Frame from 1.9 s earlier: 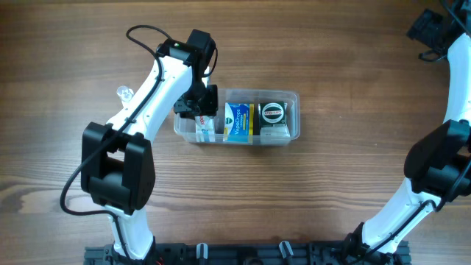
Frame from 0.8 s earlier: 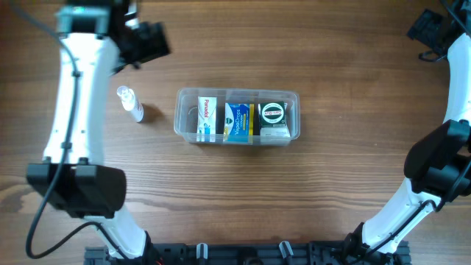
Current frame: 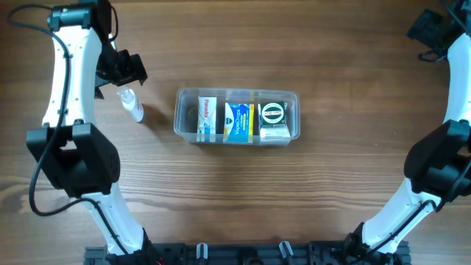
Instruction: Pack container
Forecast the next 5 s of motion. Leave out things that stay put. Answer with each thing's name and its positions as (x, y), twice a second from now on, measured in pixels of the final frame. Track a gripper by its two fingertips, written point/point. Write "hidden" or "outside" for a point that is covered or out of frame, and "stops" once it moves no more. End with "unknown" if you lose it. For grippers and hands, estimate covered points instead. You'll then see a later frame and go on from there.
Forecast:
small white spray bottle: (131, 104) (131, 104) (131, 104) (131, 104) (131, 104) (132, 105) (150, 85) (183, 94) (186, 106) (187, 110) (187, 114)
robot's left gripper: (105, 97)/(141, 84) (111, 105)/(146, 98) (114, 104)/(147, 97) (116, 113)/(149, 107) (124, 106)/(142, 102) (129, 105)/(138, 103) (151, 81)/(161, 80) (180, 92)/(190, 92) (182, 107)/(193, 106) (180, 103)/(191, 103) (179, 105)/(193, 105)

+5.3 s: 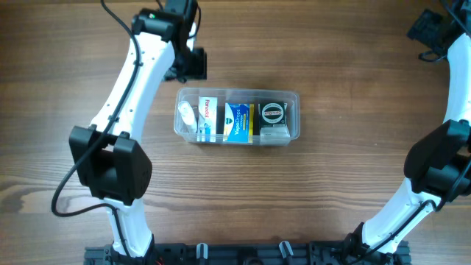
robot's left gripper: (178, 76)/(202, 76) (131, 63)/(178, 58) (86, 114)/(143, 105) (103, 120)/(155, 119) (106, 145)/(146, 138) (108, 142)/(147, 136) (119, 142)/(156, 138) stops
robot's right gripper: (419, 31)/(454, 50) (419, 31)/(454, 50) (419, 31)/(454, 50) (419, 30)/(454, 50) (420, 31)/(454, 50) (419, 31)/(454, 50) (419, 31)/(454, 50) (419, 31)/(454, 50) (420, 31)/(455, 50) outside (376, 113)/(430, 114)

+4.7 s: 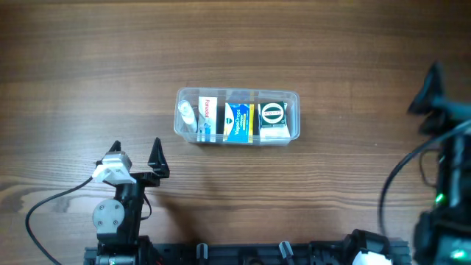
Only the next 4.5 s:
robot's right gripper: (432, 67)/outside (365, 120)/(417, 119) (353, 128)/(403, 124) (339, 132)/(383, 126) (334, 137)/(375, 133) stops

